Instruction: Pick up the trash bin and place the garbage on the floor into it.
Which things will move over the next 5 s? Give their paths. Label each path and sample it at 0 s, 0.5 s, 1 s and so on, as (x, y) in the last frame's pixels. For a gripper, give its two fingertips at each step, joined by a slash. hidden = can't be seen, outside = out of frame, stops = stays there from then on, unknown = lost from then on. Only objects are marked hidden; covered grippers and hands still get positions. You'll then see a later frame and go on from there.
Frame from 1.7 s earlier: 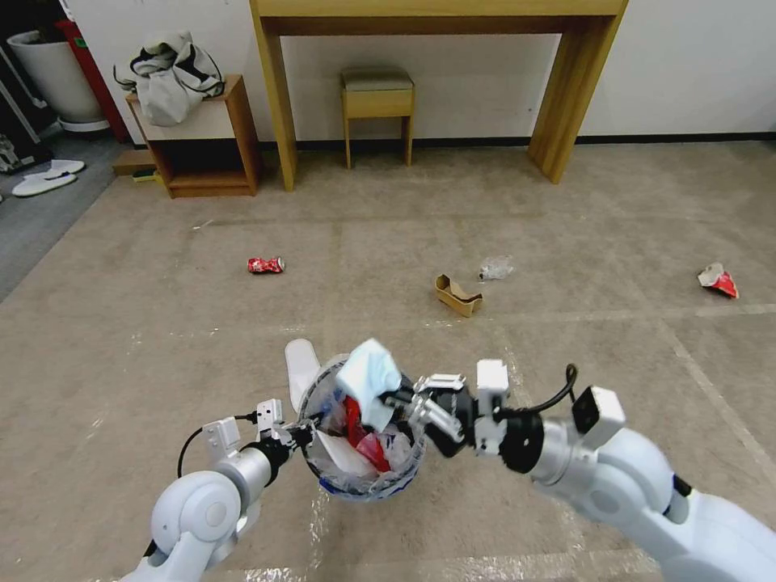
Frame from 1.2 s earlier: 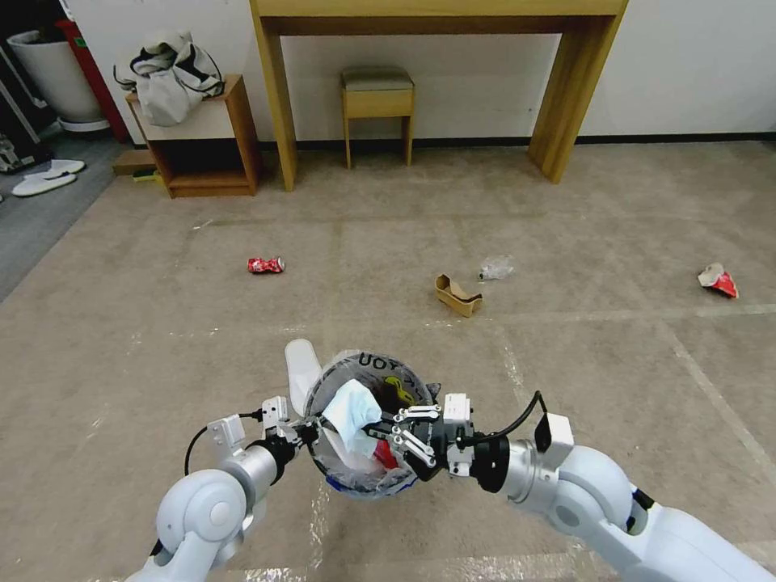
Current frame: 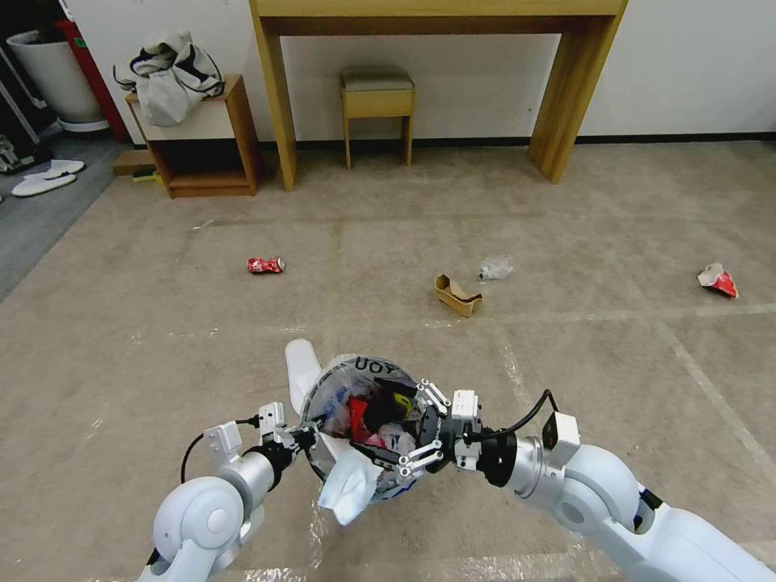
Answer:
red trash bin with plastic liner: (364, 428) (363, 428) (361, 430) (362, 422) (359, 412) (329, 428) (320, 439) (300, 443) (288, 440) (291, 439) (293, 434)
light blue face mask: (349, 485) (351, 481) (351, 481) (352, 467) (357, 437) (334, 449) (326, 457) (302, 461) (287, 457) (293, 452) (295, 447)
robot's left gripper: (325, 418)/(325, 418) (322, 417)/(322, 417) (319, 424)/(319, 424) (319, 419)/(319, 419) (313, 418)/(313, 417) (280, 432)/(281, 431) (276, 441)/(276, 441) (241, 448)/(242, 448) (233, 440)/(233, 439) (236, 435)/(236, 435) (238, 430)/(238, 430)
robot's right gripper: (380, 380)/(357, 442) (382, 377)/(359, 442) (398, 362)/(375, 427) (401, 395)/(385, 475) (411, 356)/(390, 427) (420, 336)/(398, 400) (426, 327)/(402, 385) (443, 322)/(412, 365) (449, 323)/(417, 363) stops

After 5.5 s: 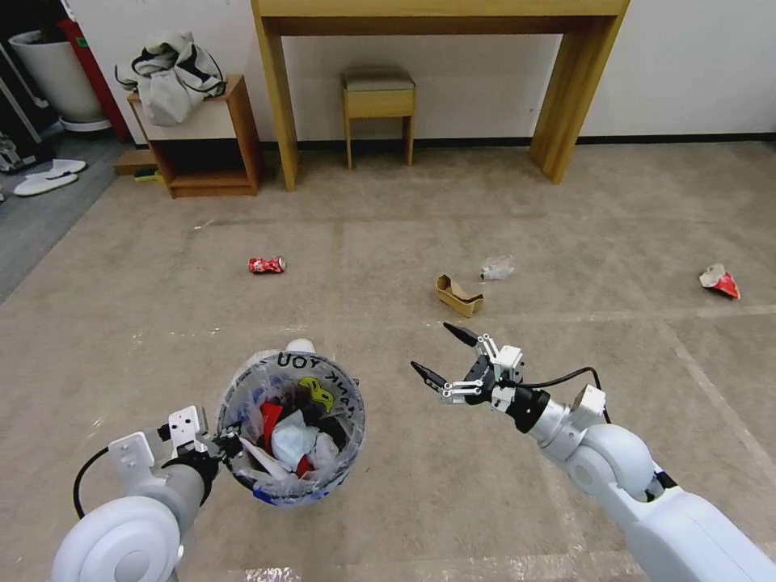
white slipper: (307, 377) (309, 377) (316, 376) (350, 376) (356, 376) (355, 376) (376, 375) (403, 375) (403, 375) (404, 404) (407, 436)

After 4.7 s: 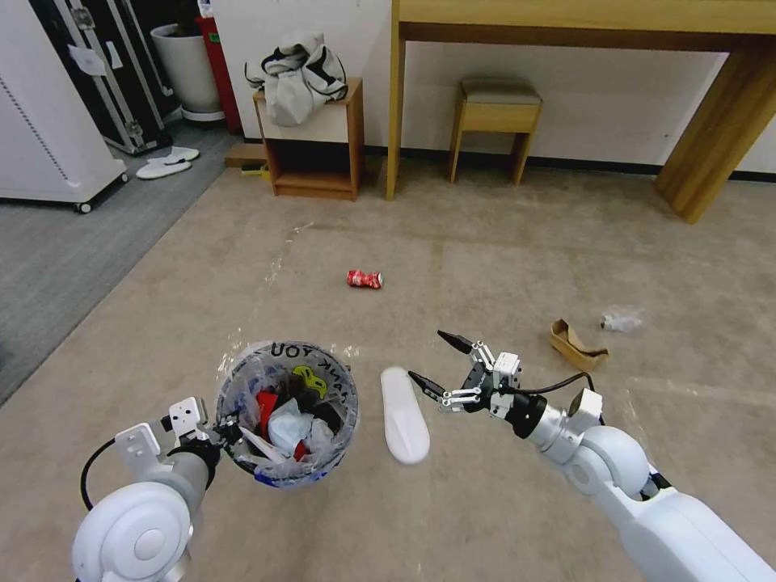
red trash bin with plastic liner: (287, 415) (286, 412) (276, 404) (276, 404) (265, 395) (257, 383) (253, 374) stops
light blue face mask: (290, 427) (289, 424) (278, 417) (278, 418) (269, 409) (264, 397) (261, 388) stops
white slipper: (405, 416) (409, 449) (409, 445) (409, 445) (409, 445) (409, 445) (409, 445) (409, 445) (407, 445) (399, 443) (397, 443)
robot's left gripper: (236, 414)/(237, 414) (235, 412)/(235, 412) (225, 405)/(225, 405) (230, 402)/(230, 402) (223, 399)/(223, 399) (212, 387)/(213, 387) (206, 375)/(206, 375) (208, 376)/(208, 376) stops
robot's right gripper: (442, 334)/(414, 373) (446, 333)/(416, 371) (453, 327)/(424, 358) (467, 343)/(438, 359) (460, 367)/(431, 380) (454, 363)/(424, 374) (444, 388)/(414, 398) (431, 416)/(400, 427) (426, 428)/(396, 437) (408, 431)/(377, 440) (409, 435)/(383, 443)

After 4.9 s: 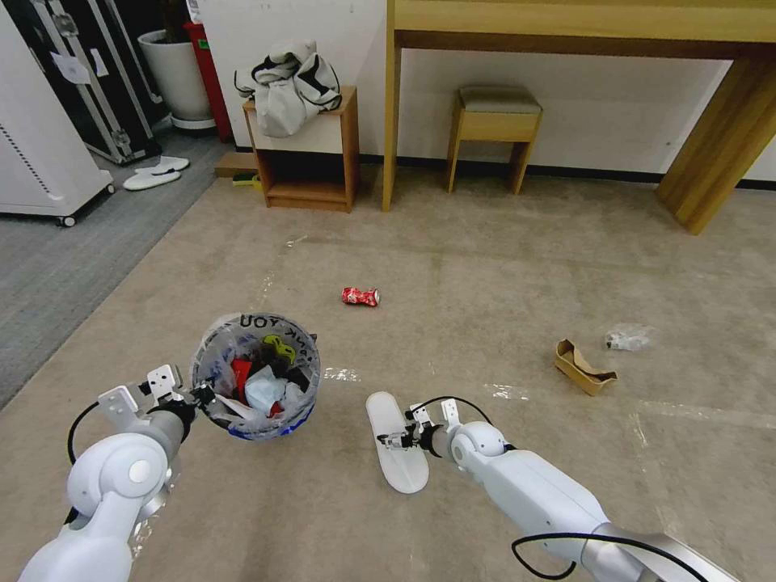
red trash bin with plastic liner: (256, 376) (257, 376) (258, 376) (262, 378) (265, 380) (276, 383) (289, 394) (301, 399) (332, 406) (343, 413) (340, 417)
light blue face mask: (264, 389) (266, 389) (267, 389) (271, 391) (275, 392) (285, 397) (298, 409) (313, 415) (344, 422) (355, 423) (345, 425)
white slipper: (398, 443) (394, 443) (394, 440) (400, 437) (405, 434) (423, 409) (441, 347) (415, 297) (348, 300) (295, 318) (291, 347)
robot's left gripper: (213, 380)/(213, 380) (213, 380)/(213, 380) (214, 380)/(214, 380) (214, 381)/(214, 381) (221, 381)/(221, 381) (234, 385)/(234, 385) (247, 395)/(247, 395) (263, 401)/(263, 401) (291, 408)/(292, 408) (298, 404)/(298, 404) (300, 405)/(300, 405)
robot's right gripper: (409, 434)/(382, 442) (406, 438)/(393, 442) (401, 441)/(401, 441) (395, 438)/(395, 438) (408, 423)/(408, 423) (433, 389)/(433, 389) (454, 328)/(453, 328) (425, 287)/(425, 287) (368, 287)/(368, 288) (313, 313)/(313, 313) (316, 341)/(316, 341)

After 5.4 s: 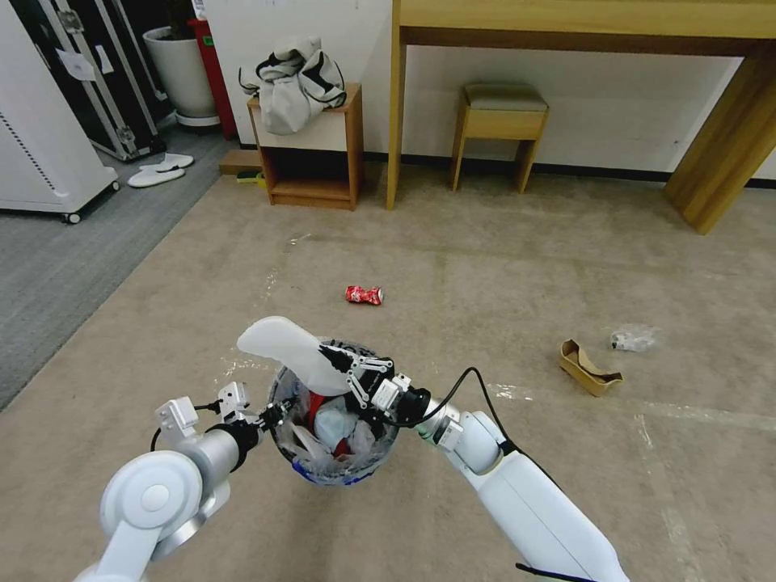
red trash bin with plastic liner: (335, 413) (334, 410) (334, 407) (328, 405) (323, 402) (303, 396) (268, 396) (251, 392) (248, 388) (251, 390) (259, 390)
white slipper: (299, 355) (292, 347) (292, 355) (312, 379) (322, 391) (300, 384) (263, 384) (243, 379) (240, 375) (243, 375) (252, 376)
robot's left gripper: (294, 402)/(295, 402) (294, 406)/(294, 406) (293, 404)/(293, 404) (287, 404)/(287, 404) (284, 402)/(284, 401) (265, 396)/(265, 396) (226, 395)/(227, 395) (203, 392)/(204, 391) (201, 387)/(201, 387) (203, 388)/(203, 388) (216, 388)/(217, 388)
robot's right gripper: (324, 350)/(324, 351) (317, 340)/(317, 341) (318, 345)/(318, 345) (330, 325)/(314, 349) (339, 317)/(313, 356) (363, 291)/(330, 331) (391, 278)/(354, 316) (422, 293)/(379, 324) (438, 301)/(394, 325) (452, 308)/(408, 329) (478, 308)/(434, 329)

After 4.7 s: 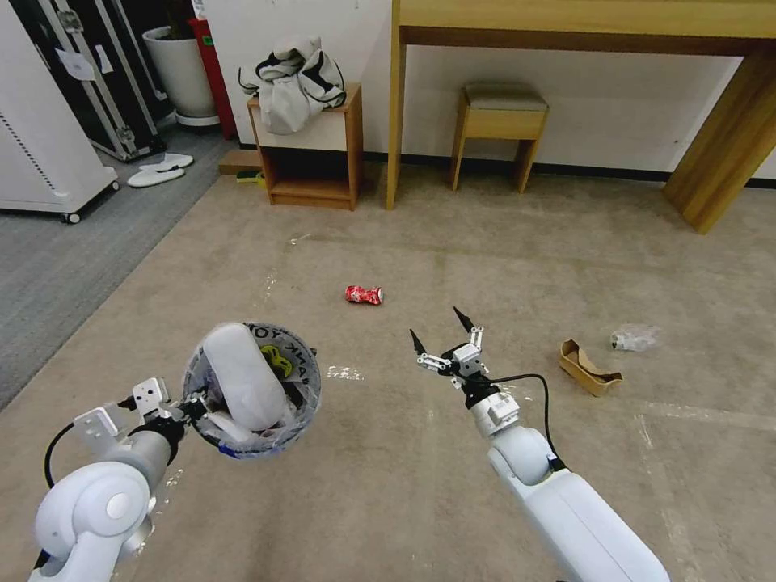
red trash bin with plastic liner: (252, 390) (264, 390) (268, 391) stops
white slipper: (245, 376) (257, 376) (260, 376) (263, 377) (263, 376) stops
robot's left gripper: (206, 389)/(206, 389) (218, 389)/(219, 389) (221, 388)/(221, 388) stops
robot's right gripper: (457, 310)/(413, 331) (482, 309)/(437, 329) (512, 307)/(466, 325) (516, 306)/(469, 324) (516, 307)/(469, 325) (512, 308)/(465, 326) (514, 308)/(468, 325) (537, 312)/(490, 326) (539, 305)/(493, 320) (546, 302)/(498, 317) (571, 293)/(522, 308)

